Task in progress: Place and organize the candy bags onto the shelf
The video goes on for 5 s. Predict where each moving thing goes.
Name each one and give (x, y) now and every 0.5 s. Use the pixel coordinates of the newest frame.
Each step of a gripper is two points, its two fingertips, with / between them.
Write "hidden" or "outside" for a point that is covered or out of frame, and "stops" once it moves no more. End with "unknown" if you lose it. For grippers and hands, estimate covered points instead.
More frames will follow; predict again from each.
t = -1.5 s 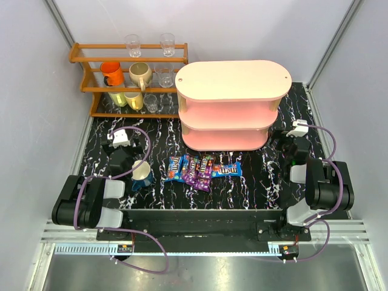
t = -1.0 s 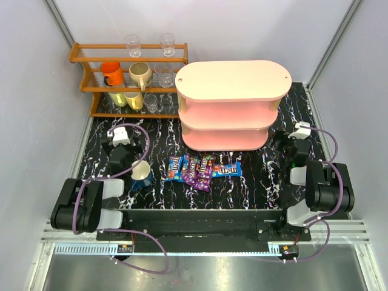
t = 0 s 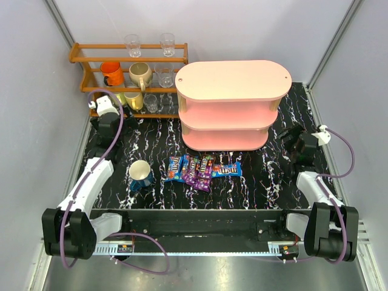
blue M&M's candy bag: (227, 170) (227, 170) (227, 170) (227, 170) (226, 173) (223, 176) (226, 153) (217, 126) (209, 105) (207, 91) (209, 80)
robot's left gripper: (112, 125)/(131, 117) (117, 127)/(137, 119) (124, 131)/(143, 124) (124, 131)/(143, 124) (125, 131)/(143, 125) (125, 131)/(144, 125) (126, 132)/(145, 126) stops
robot's right gripper: (283, 131)/(296, 144) (256, 139)/(269, 150) (240, 156)/(251, 164) (233, 157)/(240, 162) (233, 164)/(238, 169) (235, 174)/(235, 174) (239, 148)/(239, 148) (230, 126)/(230, 126) (230, 84)/(230, 84) (216, 74)/(216, 74) (221, 85)/(221, 85)

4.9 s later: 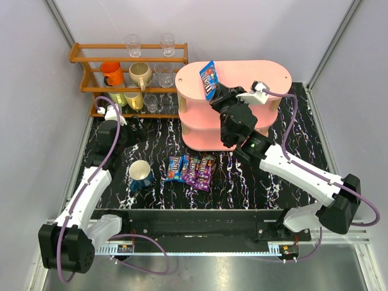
purple M&M's candy bag: (206, 167) (206, 167) (206, 167) (206, 167) (206, 167) (206, 167) (207, 166) (211, 161) (208, 155) (209, 135) (211, 118)
robot's right gripper: (219, 85)/(219, 85) (224, 85)/(224, 85) (216, 82)/(225, 89) (240, 94)/(254, 102) (223, 170)/(236, 173) (204, 176)/(214, 180) (203, 174)/(209, 178) (210, 173)/(210, 173) (213, 166)/(213, 166) (208, 145)/(208, 145) (215, 125)/(215, 125)

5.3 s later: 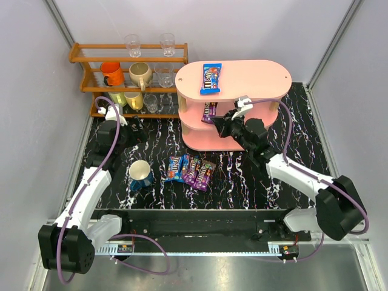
purple M&M's candy bag: (204, 176) (204, 176) (204, 176) (204, 176) (204, 176) (208, 175) (217, 161) (226, 135) (231, 115) stops
robot's right gripper: (213, 118)/(213, 118) (206, 117)/(215, 113) (218, 126)/(228, 124) (211, 176)/(221, 178) (205, 184)/(215, 189) (204, 186)/(204, 186) (213, 171)/(213, 171) (229, 144)/(229, 144) (231, 123)/(231, 123) (229, 117)/(237, 113) (229, 140)/(239, 138)

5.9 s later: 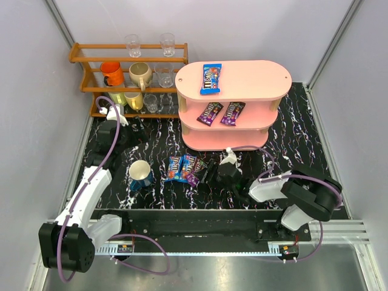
purple M&M's candy bag: (196, 172) (196, 173) (196, 173) (197, 172) (201, 166) (228, 154) (237, 139) (244, 124) (249, 115) stops
robot's right gripper: (195, 174)/(203, 177) (201, 170)/(201, 170) (201, 173)/(208, 174) (195, 174)/(203, 176) (200, 170)/(200, 170) (227, 159)/(227, 159) (252, 122)/(252, 122) (249, 119)/(249, 119) (253, 121)/(266, 121) (214, 168)/(226, 168) (192, 168)/(203, 170)

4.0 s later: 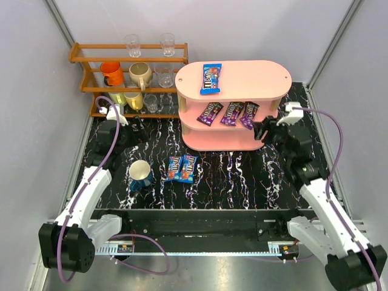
blue M&M's candy bag: (188, 169) (188, 169) (188, 169) (191, 169) (199, 176) (202, 187) (203, 192) (206, 190) stops
robot's right gripper: (253, 123)/(266, 123) (211, 169)/(224, 169) (191, 168)/(203, 170) (193, 168)/(193, 168) (201, 168)/(201, 168) (205, 182)/(205, 182) (201, 191)/(201, 191) (206, 169)/(213, 167) (203, 190)/(203, 190) (202, 200)/(202, 200) (205, 200)/(205, 200)

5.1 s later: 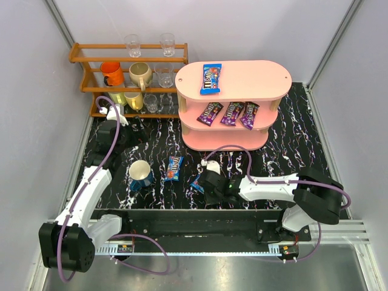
blue M&M's candy bag: (206, 187) (206, 190) (211, 190) (212, 190) (212, 190) (213, 188) (207, 152) (228, 84) (234, 65) (233, 69) (231, 75)
robot's right gripper: (207, 199)/(207, 199) (216, 191)/(216, 191) (218, 181)/(218, 181) (223, 184)/(238, 184) (216, 195)/(228, 195) (219, 196)/(219, 196) (213, 162)/(213, 162) (230, 94)/(230, 94) (239, 75)/(239, 75) (237, 80)/(237, 80) (249, 86)/(263, 86)

